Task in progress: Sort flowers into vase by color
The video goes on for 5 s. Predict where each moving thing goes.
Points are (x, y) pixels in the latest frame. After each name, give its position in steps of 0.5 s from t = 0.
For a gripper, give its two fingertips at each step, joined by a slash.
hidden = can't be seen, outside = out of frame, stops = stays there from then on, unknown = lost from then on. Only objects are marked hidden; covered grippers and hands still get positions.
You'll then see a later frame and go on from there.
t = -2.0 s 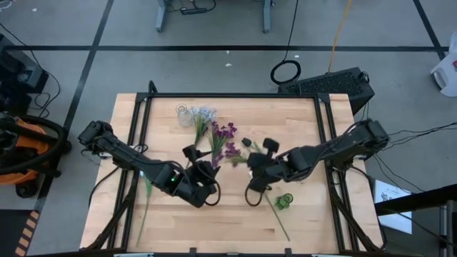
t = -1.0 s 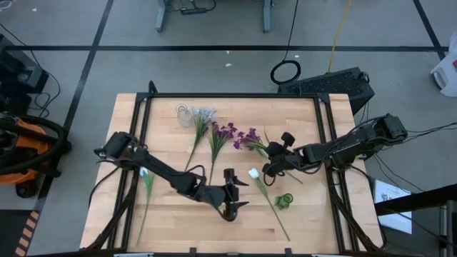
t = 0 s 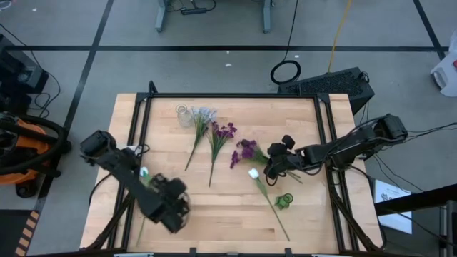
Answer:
white tulip with bluish tint: (146, 201) (146, 201) (146, 201) (146, 201) (147, 202) (153, 200) (158, 197) (159, 196) (162, 197) (170, 188) (183, 164)
white tulip: (268, 201) (268, 201) (268, 201) (268, 201) (268, 201) (268, 201) (268, 201) (264, 203) (257, 206) (251, 203) (249, 193)
robot's left gripper: (173, 184)/(182, 196) (146, 191)/(158, 200) (143, 194)/(156, 201) (144, 196)/(157, 203) (147, 197)/(157, 202) (154, 198)/(157, 200) (158, 197)/(159, 197) (160, 198)/(160, 198) (162, 197)/(162, 197) (172, 197)/(172, 197) (185, 171)/(185, 171)
robot's right gripper: (263, 156)/(267, 150) (263, 162)/(268, 154) (274, 201)/(278, 191) (287, 228)/(290, 218) (284, 230)/(288, 220) (285, 232)/(290, 223) (282, 232)/(288, 224) (282, 229)/(284, 226) (281, 229)/(281, 229) (273, 231)/(273, 231) (270, 218)/(270, 218)

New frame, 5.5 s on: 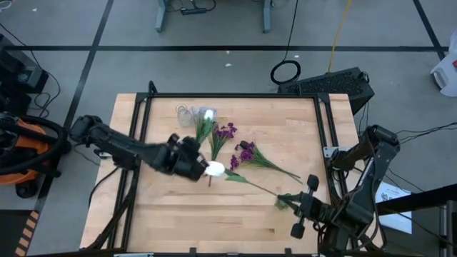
white tulip: (246, 182) (249, 175) (248, 167) (242, 163) (232, 151) (222, 150) (214, 153) (207, 147) (200, 142) (195, 137) (197, 136)
robot's left gripper: (199, 145)/(199, 145) (202, 135)/(203, 135) (197, 134)/(198, 135) (197, 135)/(204, 140) (216, 146)/(220, 154) (226, 156)/(227, 167) (229, 164)/(230, 175) (230, 164)/(230, 167) (221, 156)/(221, 156) (191, 148)/(192, 148) (189, 148)/(189, 148)
robot's right gripper: (279, 195)/(279, 195) (283, 189)/(283, 189) (278, 186)/(278, 186) (266, 186)/(266, 186) (256, 173)/(256, 173) (244, 173)/(244, 173) (239, 173)/(239, 173) (237, 172)/(237, 172) (232, 188)/(236, 178) (251, 178)/(256, 167) (255, 170)/(260, 160)

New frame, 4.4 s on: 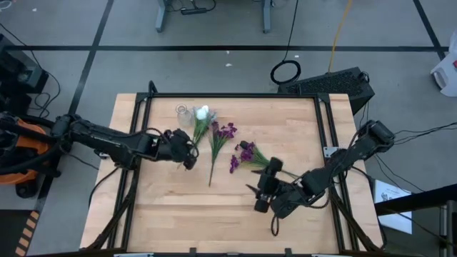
white tulip with bluish tint: (196, 133) (196, 133) (195, 133) (196, 133) (196, 133) (196, 133) (196, 133) (202, 136) (206, 138) stops
white tulip: (195, 137) (196, 136) (201, 138) (202, 138) (202, 138) (202, 138) (203, 138) (216, 138) (217, 136) (217, 140) (216, 143)
robot's left gripper: (193, 146)/(193, 146) (189, 149)/(189, 149) (190, 144)/(191, 145) (205, 151)/(206, 153) (212, 151)/(215, 154) (211, 151)/(219, 157) (213, 152)/(219, 156) (218, 153)/(219, 154) (221, 149)/(221, 150) (218, 146)/(219, 147) (211, 147)/(211, 148)
robot's right gripper: (247, 183)/(251, 171) (255, 170)/(260, 160) (255, 173)/(260, 163) (256, 173)/(260, 164) (254, 174)/(259, 164) (254, 172)/(259, 162) (251, 174)/(256, 165) (252, 177)/(257, 167) (252, 177)/(257, 168) (253, 178)/(257, 169) (254, 183)/(258, 173)

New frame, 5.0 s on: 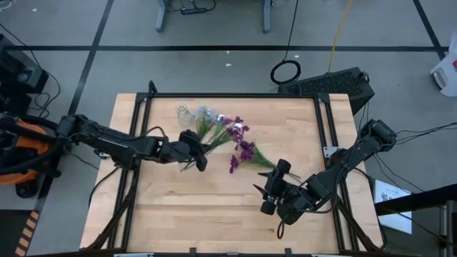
purple flower bunch: (223, 138) (238, 146) (241, 158) (243, 156) (244, 153) (243, 151) (243, 151) (249, 156) (276, 167) (288, 168) (294, 173)
robot's left gripper: (211, 147)/(211, 148) (222, 157)/(222, 158) (224, 166)/(224, 167) (227, 167)/(227, 168) (229, 159)/(229, 161) (229, 158)/(229, 159) (231, 150)/(232, 162) (229, 160)/(230, 176) (224, 162)/(227, 177) (224, 158)/(228, 172) (223, 158)/(227, 172)
robot's right gripper: (254, 183)/(258, 173) (240, 180)/(244, 170) (235, 178)/(237, 162) (235, 173)/(234, 156) (235, 165)/(235, 153) (233, 155)/(233, 150) (231, 156)/(231, 156) (241, 162)/(241, 162) (269, 177)/(269, 176) (281, 173)/(281, 173) (288, 181)/(288, 181)

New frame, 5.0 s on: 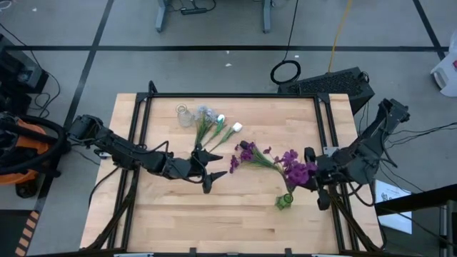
purple flower bunch: (294, 173) (295, 175) (292, 175) (288, 177) (285, 183) (282, 188) (281, 189) (281, 188) (277, 191) stops
robot's right gripper: (288, 181)/(288, 181) (287, 181)/(287, 181) (286, 178)/(286, 178) (282, 179)/(282, 179) (279, 185)/(279, 184) (277, 188)/(277, 188) (278, 190)/(278, 189) (277, 190)/(277, 190) (273, 192)/(273, 192) (272, 194)/(272, 194) (272, 201)/(272, 194)

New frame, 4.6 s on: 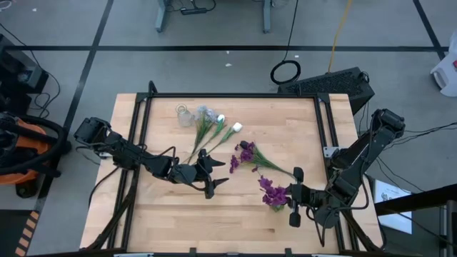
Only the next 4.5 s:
robot's right gripper: (272, 194)/(272, 193) (272, 203)/(273, 194) (277, 206)/(278, 191) (283, 209)/(283, 193) (289, 204)/(290, 190) (296, 191)/(299, 179) (291, 183)/(294, 174) (284, 175)/(288, 167) (278, 172)/(282, 164) (277, 171)/(280, 163)

